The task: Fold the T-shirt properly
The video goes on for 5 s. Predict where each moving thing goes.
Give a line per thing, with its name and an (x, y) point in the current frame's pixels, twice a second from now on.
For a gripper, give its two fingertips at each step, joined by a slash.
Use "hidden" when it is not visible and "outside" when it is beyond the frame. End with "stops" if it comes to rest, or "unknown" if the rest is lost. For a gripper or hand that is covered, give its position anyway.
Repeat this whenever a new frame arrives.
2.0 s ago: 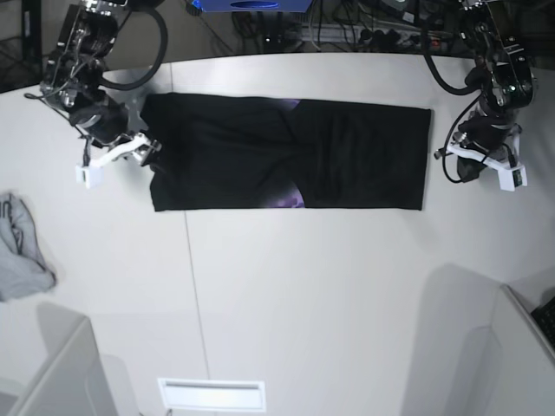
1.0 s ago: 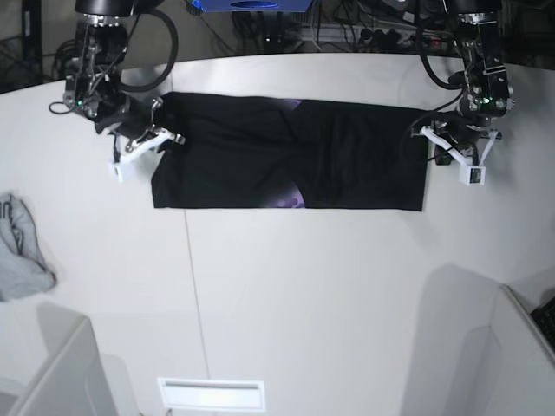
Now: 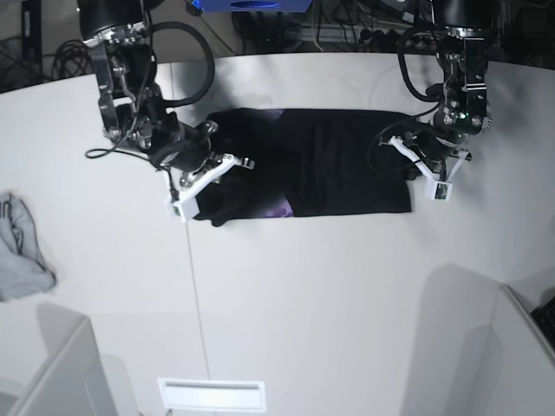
black T-shirt with sun print: (303, 164) (321, 165) (339, 166) (338, 169) (327, 169) (324, 167) (328, 165) (334, 164) (339, 163) (343, 162) (344, 162)
robot's left gripper: (401, 177)/(400, 177) (407, 174)/(407, 174) (434, 169)/(434, 169) (394, 177)/(394, 177) (369, 179)/(369, 179) (446, 163)/(446, 163) (494, 142)/(494, 142) (499, 144)/(499, 144) (538, 139)/(538, 139) (532, 132)/(532, 132) (468, 137)/(468, 137)
robot's right gripper: (240, 184)/(238, 183) (305, 183)/(302, 182) (330, 198)/(327, 198) (356, 198)/(352, 198) (350, 209)/(346, 209) (359, 191)/(356, 191) (373, 181)/(370, 181) (398, 168)/(373, 173) (429, 133)/(407, 149) (421, 157)/(408, 168) (303, 214)/(303, 214)

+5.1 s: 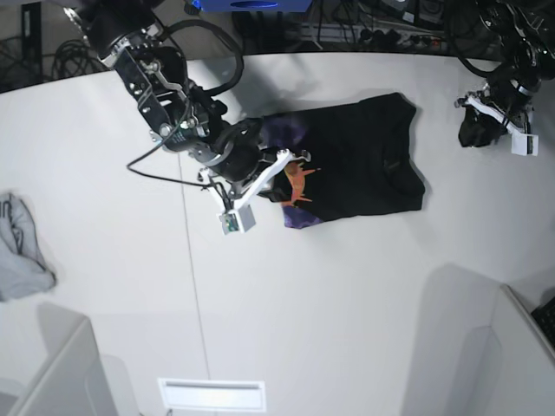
black T-shirt with sun print: (344, 162) (344, 162) (339, 163) (324, 161) (282, 154) (271, 151) (260, 149) (258, 148) (261, 150) stops
robot's left gripper: (472, 145)/(462, 145) (431, 156)/(399, 153) (397, 157)/(376, 156) (364, 167)/(359, 165) (312, 182)/(310, 176) (281, 181)/(281, 175) (261, 174)/(262, 168) (263, 173)/(263, 168) (262, 203)/(268, 173) (273, 293)/(264, 261) (366, 223)/(366, 223)
robot's right gripper: (289, 205)/(289, 205) (288, 192)/(288, 192) (267, 184)/(267, 184) (188, 179)/(188, 179) (118, 156)/(118, 156) (108, 131)/(108, 131) (109, 136)/(109, 136) (108, 143)/(108, 143) (108, 148)/(108, 148) (107, 164)/(107, 164) (114, 147)/(114, 147)

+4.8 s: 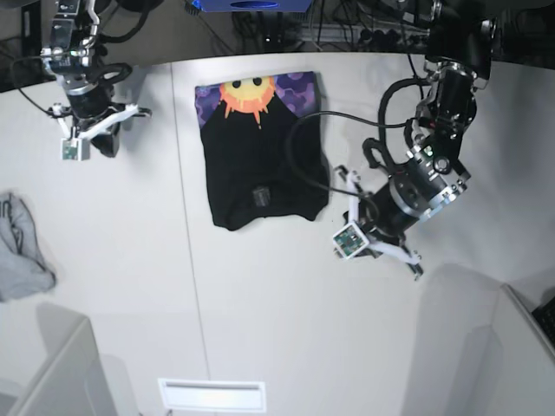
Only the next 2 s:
robot's left gripper: (337, 257)/(337, 256) (384, 159)/(384, 159) (382, 80)/(382, 79) (401, 10)/(400, 10) outside
robot's right gripper: (110, 161)/(110, 161) (108, 136)/(108, 136) (83, 102)/(83, 102) (85, 21)/(85, 21) outside

